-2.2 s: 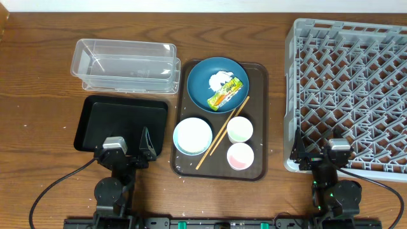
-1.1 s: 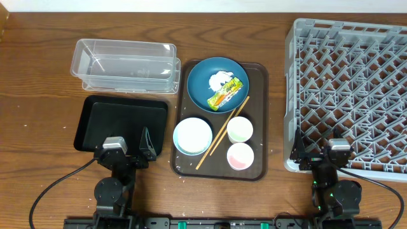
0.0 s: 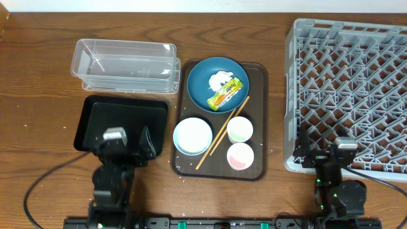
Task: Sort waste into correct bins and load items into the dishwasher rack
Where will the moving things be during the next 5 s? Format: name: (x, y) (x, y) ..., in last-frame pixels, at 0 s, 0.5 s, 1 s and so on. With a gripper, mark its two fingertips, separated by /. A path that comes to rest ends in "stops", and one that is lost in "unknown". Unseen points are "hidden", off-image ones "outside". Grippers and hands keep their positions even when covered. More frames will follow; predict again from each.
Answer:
crumpled white tissue: (220, 80) (220, 80) (220, 80) (220, 80) (220, 80) (218, 77) (200, 73) (145, 73) (137, 69) stops
yellow-green snack wrapper: (225, 94) (225, 94) (225, 94) (225, 94) (225, 94) (224, 95) (223, 95) (223, 95) (222, 95) (218, 94) (198, 83)
robot's left gripper: (114, 130)/(146, 127) (111, 115)/(145, 111) (125, 87)/(157, 85) (180, 50)/(209, 57) (204, 75)/(221, 81) (213, 84)/(214, 84) (195, 58)/(196, 59) (145, 58)/(166, 60) (197, 74)/(216, 81) (220, 99)/(227, 103) (196, 65)/(197, 65)
robot's right gripper: (302, 126)/(338, 127) (305, 108)/(343, 109) (303, 96)/(340, 97) stops

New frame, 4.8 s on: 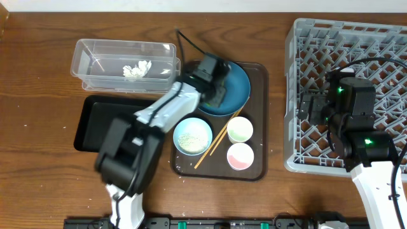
yellow-green snack wrapper: (216, 93) (171, 68) (156, 62) (158, 64) (158, 64) (158, 64) (158, 64) (158, 64) hidden hidden hidden
pink cup: (240, 156) (240, 156) (240, 156) (240, 156) (240, 156) (236, 162) (217, 99) (228, 72) (239, 83) (251, 86) (265, 80)
robot's left gripper: (214, 89)/(214, 89) (152, 53)/(156, 53) (144, 68)/(164, 70) (193, 116)/(210, 121) (224, 146)/(239, 157) (226, 156)/(227, 157) (201, 94)/(202, 94) (215, 75)/(216, 75) (231, 90)/(231, 89) (231, 90)/(232, 90) (222, 88)/(228, 85)
robot's right gripper: (303, 97)/(340, 98) (303, 97)/(340, 98) (303, 97)/(340, 98) (303, 97)/(340, 98) (303, 97)/(340, 98) (303, 97)/(340, 98) (303, 90)/(339, 92) (251, 105)/(268, 85) (247, 105)/(257, 77) (249, 102)/(252, 84) (256, 92)/(267, 82)

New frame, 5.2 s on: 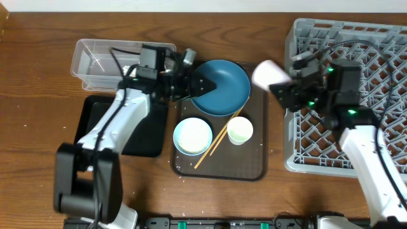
pink cup: (271, 77) (379, 62) hidden hidden (404, 127) (404, 127) hidden hidden (404, 127) stops
pale green cup: (240, 130) (240, 130) (240, 130) (240, 130) (240, 130) (239, 131) (228, 114) (224, 93) (226, 84) (229, 85) (236, 81)
robot's left gripper: (204, 89)/(213, 86) (154, 86)/(170, 84) (151, 87)/(167, 85) (147, 88)/(170, 85) (165, 86)/(189, 86) (216, 116)/(236, 122) (222, 115)/(223, 116) (206, 77)/(207, 76) (223, 88)/(223, 87) stops
robot's right gripper: (276, 86)/(291, 80) (377, 75)/(399, 82) outside outside (401, 68)/outside (330, 63)/(359, 71) (325, 66)/(357, 73) (276, 80)/(295, 71) (229, 99)/(236, 77) (225, 101)/(230, 81) (230, 95)/(233, 81)

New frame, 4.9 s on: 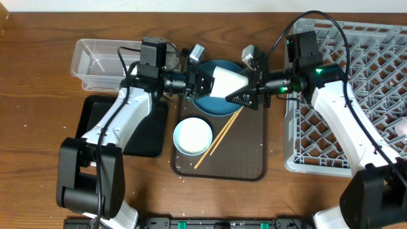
pale green cup: (229, 83) (265, 69) (351, 69) (396, 105) (385, 120) (383, 120) stops
dark blue plate: (219, 88) (219, 88) (219, 88) (219, 88) (219, 88) (219, 88) (219, 88) (220, 87) (256, 67) (344, 23) hidden
robot's left gripper: (223, 87)/(224, 86) (212, 90)/(223, 83) (154, 84)/(181, 80) (143, 84)/(172, 80) (143, 86)/(172, 82) (143, 90)/(171, 86) (142, 99)/(171, 94) stops
robot's right gripper: (227, 97)/(230, 83) (267, 80)/(277, 74) (352, 80)/(374, 85) (390, 108)/outside (371, 110)/(402, 128) (370, 68)/(403, 83) (268, 54)/(293, 52) (244, 84)/(257, 82) (264, 60)/(264, 60) outside outside

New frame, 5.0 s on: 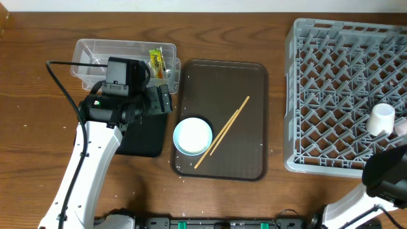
wooden chopstick: (230, 126) (230, 126) (230, 126) (230, 126) (230, 126) (230, 126) (230, 126) (230, 126) (234, 128) (244, 129) (263, 110)
robot's right gripper: outside outside outside outside outside (287, 58)/(315, 59) (227, 109)/(246, 108) (226, 126)/(241, 125) (228, 128)/(242, 127) (244, 126)/(246, 126) (258, 110)/(258, 110)

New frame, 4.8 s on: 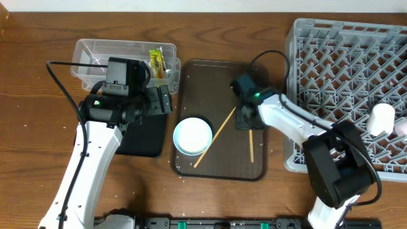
wooden chopstick: (251, 127) (280, 85) (304, 95) hidden hidden hidden hidden hidden hidden hidden hidden
wooden chopstick: (215, 137) (215, 137) (215, 137) (215, 137) (215, 137) (222, 141) (246, 133) (274, 121) (302, 108) (301, 115) (300, 117)
robot's left gripper: (142, 102)/(171, 98) (142, 102)/(171, 98) (142, 102)/(171, 98) (142, 102)/(171, 98) (142, 102)/(171, 98) (142, 102)/(171, 98) (142, 102)/(171, 98) (142, 102)/(171, 98) (142, 102)/(171, 98) (142, 103)/(171, 98) (178, 113)/(205, 115)
robot's right gripper: (252, 123)/(252, 123) (283, 81)/(283, 81) (300, 97)/(304, 97) (277, 77)/(295, 77) (219, 115)/(236, 114) (224, 123)/(231, 122) (248, 111)/(248, 111) (286, 69)/(286, 69) (304, 84)/(304, 84) (303, 79)/(317, 80) (327, 68)/(342, 70)

